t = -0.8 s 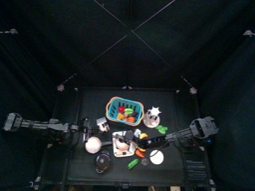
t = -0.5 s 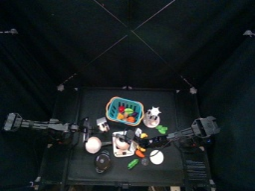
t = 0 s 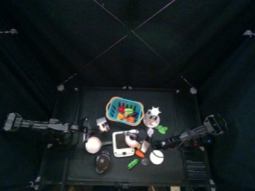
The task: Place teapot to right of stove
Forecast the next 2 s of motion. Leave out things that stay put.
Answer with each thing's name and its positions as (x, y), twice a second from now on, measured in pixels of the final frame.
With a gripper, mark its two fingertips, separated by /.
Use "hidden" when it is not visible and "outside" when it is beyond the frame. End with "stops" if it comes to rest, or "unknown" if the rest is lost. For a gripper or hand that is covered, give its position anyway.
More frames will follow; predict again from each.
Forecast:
white teapot: (133, 138) (145, 140) (148, 139) (152, 139) (154, 138)
robot's right gripper: (132, 139)/(134, 134) (145, 141)/(147, 136) (153, 139)/(155, 134) (156, 138)/(159, 134) (155, 138)/(158, 132)

